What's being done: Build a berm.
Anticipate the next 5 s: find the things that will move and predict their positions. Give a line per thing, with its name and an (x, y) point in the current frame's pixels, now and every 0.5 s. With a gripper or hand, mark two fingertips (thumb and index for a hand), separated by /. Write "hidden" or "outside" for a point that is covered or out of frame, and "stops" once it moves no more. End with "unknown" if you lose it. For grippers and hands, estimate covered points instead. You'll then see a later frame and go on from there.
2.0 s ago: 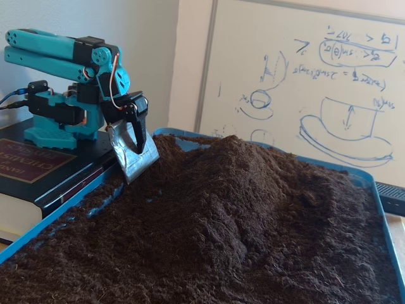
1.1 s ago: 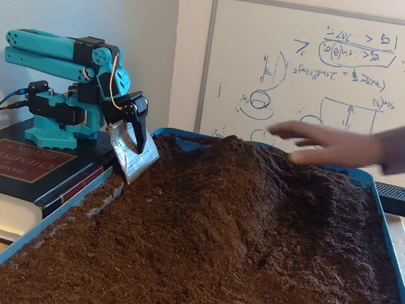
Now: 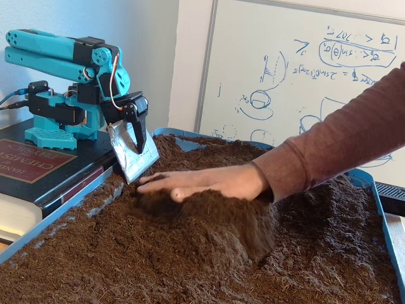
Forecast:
human hand: (173, 196)/(137, 189) (173, 272)/(113, 246) (238, 261)/(181, 241) (297, 215)/(254, 201) (249, 184)/(211, 173) (243, 219)/(190, 204) (218, 235)/(164, 220) (213, 194)/(179, 178) (232, 181)/(201, 163) (254, 207)/(209, 188) (275, 232)/(216, 213)

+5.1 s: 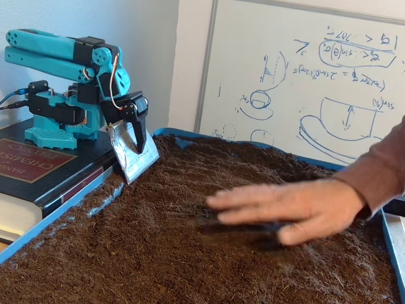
silver metal scoop blade: (133, 151) (133, 151) (133, 151) (133, 151) (138, 153) (146, 156) (153, 159) (168, 163) (196, 157) (201, 135) (186, 131)
black robot gripper: (140, 154)/(135, 153) (140, 154)/(135, 153) (140, 154)/(135, 153) (140, 154)/(135, 153) (145, 158)/(140, 156) (151, 162)/(146, 161) (158, 167)/(152, 165) (175, 171)/(169, 169) (204, 165)/(197, 164) (209, 140)/(203, 140) (194, 135)/(188, 135)
human hand: (279, 237)/(218, 219) (250, 273)/(226, 236) (358, 291)/(334, 269) outside outside outside outside outside outside outside outside

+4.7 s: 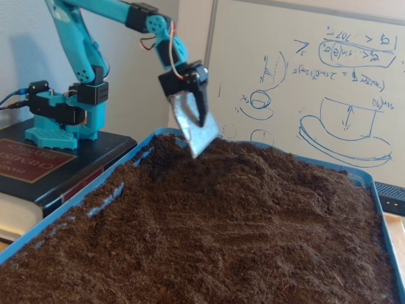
silver metal scoop blade: (194, 123) (180, 137) (166, 151) (175, 160) (185, 164) (205, 158) (234, 138) (204, 106) (121, 136) (124, 156) (127, 176)
black robot gripper: (202, 127)/(196, 127) (188, 141)/(182, 141) (174, 155)/(168, 155) (184, 165)/(176, 165) (196, 169)/(188, 168) (219, 163)/(210, 164) (244, 144)/(239, 146) (213, 108)/(208, 110) (126, 146)/(120, 143) (129, 166)/(123, 164) (132, 187)/(126, 184)

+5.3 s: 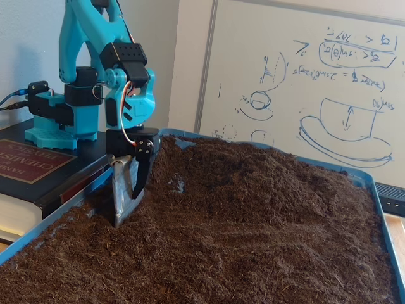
silver metal scoop blade: (128, 189) (144, 189) (159, 190) (188, 185) (214, 167) (239, 145) (270, 123) (288, 152) (302, 195) (293, 207) (273, 199)
black robot gripper: (134, 199)/(128, 196) (150, 202)/(144, 199) (166, 204)/(159, 201) (199, 195)/(191, 194) (227, 176)/(218, 177) (251, 150)/(244, 152) (281, 124)/(275, 127) (298, 154)/(292, 156) (311, 197)/(305, 199) (302, 210)/(296, 212) (283, 205)/(276, 205)

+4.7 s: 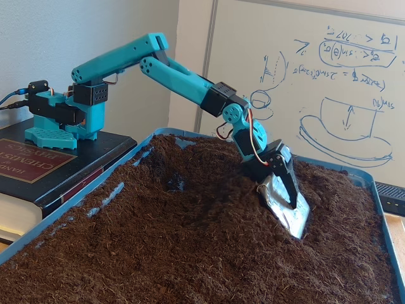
silver metal scoop blade: (284, 205) (266, 196) (261, 175) (277, 181) (293, 188) (291, 179) (277, 160) (262, 140) (286, 144) (287, 165) (266, 193)
black robot gripper: (294, 208)/(287, 210) (276, 202)/(269, 203) (270, 179)/(263, 179) (286, 184)/(279, 185) (302, 189)/(295, 191) (299, 180)/(293, 182) (284, 162)/(278, 162) (269, 144)/(263, 143) (297, 149)/(290, 150) (299, 170)/(292, 172) (277, 198)/(270, 199)

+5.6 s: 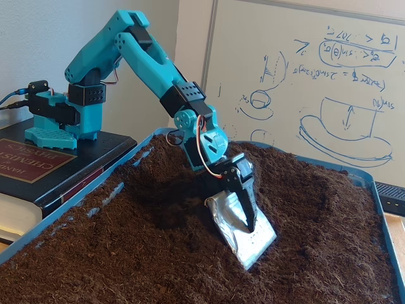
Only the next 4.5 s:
silver metal scoop blade: (241, 227) (231, 186) (220, 144) (251, 185) (275, 217) (253, 205) (245, 185) (294, 140) (275, 168) (266, 162)
black robot gripper: (251, 232)/(244, 232) (240, 193)/(233, 192) (228, 153)/(221, 152) (261, 191)/(253, 191) (284, 222)/(277, 222) (261, 210)/(254, 210) (253, 191)/(246, 190) (304, 143)/(298, 144) (283, 168)/(276, 169) (273, 164)/(266, 164)

